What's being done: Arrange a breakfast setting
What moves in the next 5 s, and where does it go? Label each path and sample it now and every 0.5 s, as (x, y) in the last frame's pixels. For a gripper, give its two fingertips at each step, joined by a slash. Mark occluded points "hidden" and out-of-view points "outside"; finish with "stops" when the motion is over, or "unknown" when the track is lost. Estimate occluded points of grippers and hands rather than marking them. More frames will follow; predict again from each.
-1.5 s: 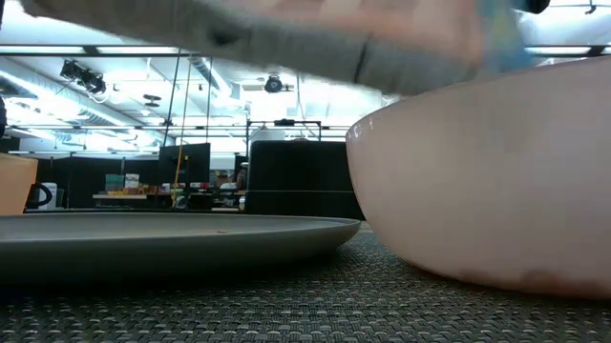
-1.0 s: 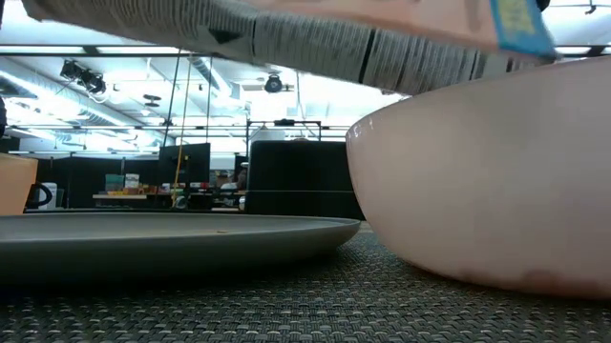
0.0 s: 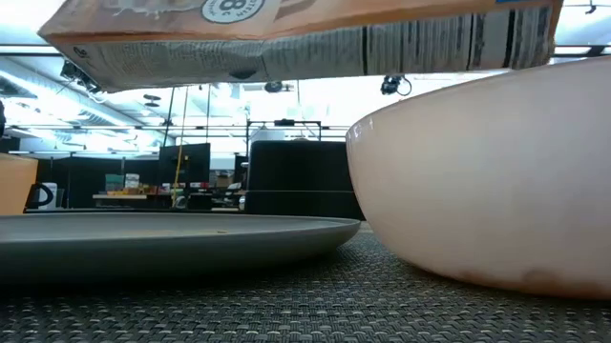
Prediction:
orange Cheerios Protein cereal box: (296, 34) (272, 39) (248, 44) (253, 30) (274, 9) (284, 6) hidden hidden hidden hidden hidden
robot's left gripper: outside outside (200, 2)/outside outside outside outside outside outside outside outside outside

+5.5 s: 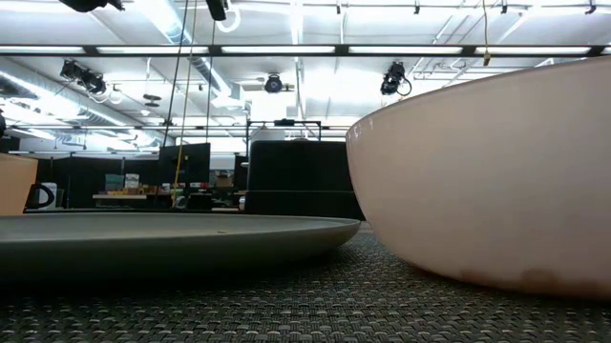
orange Cheerios Protein cereal box: hidden hidden hidden (301, 13) (256, 38) (199, 71) (153, 108) (127, 125) (121, 137) (129, 142) (152, 149)
robot's left gripper: outside outside outside outside outside (173, 18)/(173, 18) (142, 82)/(142, 82) (113, 99)/(114, 99) (111, 110)/(112, 110) (127, 118)/(127, 118) (135, 120)/(136, 120)

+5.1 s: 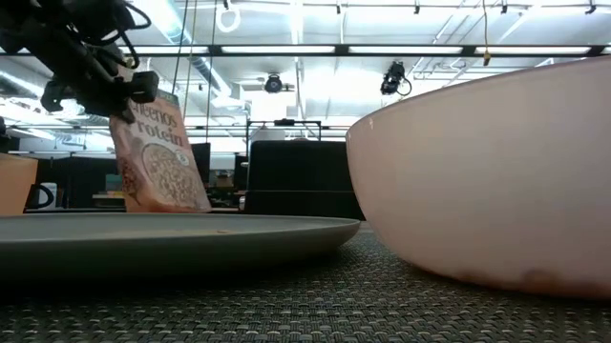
orange Cheerios Protein cereal box: (158, 151) (134, 144) (130, 143) (137, 144) (139, 141) stops
robot's left gripper: (132, 119)/(133, 119) (119, 115)/(119, 115) (132, 116)/(133, 116) (127, 120)/(127, 120) (128, 128)/(141, 127) (129, 73)/(154, 70) outside outside outside stops
robot's right gripper: outside outside outside outside outside outside outside (342, 31)/(351, 51) (320, 89)/(329, 99) (300, 114)/(307, 118) (301, 129)/(306, 130)

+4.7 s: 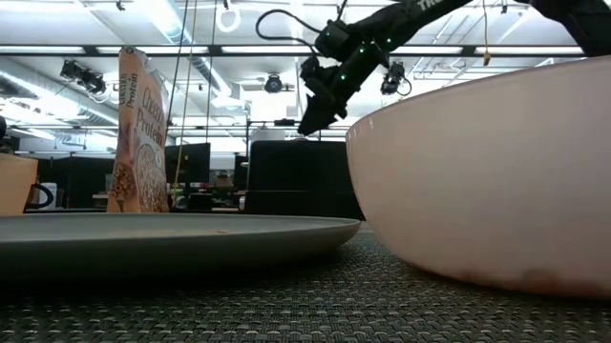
bagel half: hidden hidden hidden hidden (304, 140) (305, 122) (294, 90) (283, 58) (274, 67) (257, 124) (265, 182)
robot's right gripper: (300, 128)/(306, 131) (301, 134)/(305, 135) (304, 138)/(305, 139) (302, 138)/(302, 138) (305, 115)/(305, 115) (308, 96)/(308, 96) (303, 59)/(304, 60) (289, 23)/(289, 25) (292, 20)/(292, 23) (261, 64)/(261, 68) (279, 131)/(280, 137)

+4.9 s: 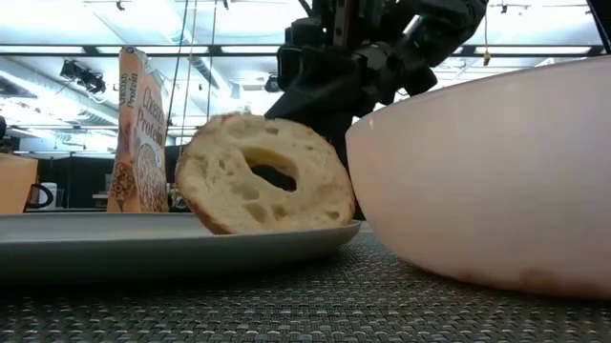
bagel half: (265, 177) (264, 201) (264, 224) stops
robot's right gripper: (277, 123)/(277, 127) (281, 124)/(283, 144) (287, 69)/(290, 85) (336, 18)/(341, 28) (343, 3)/(347, 14) stops

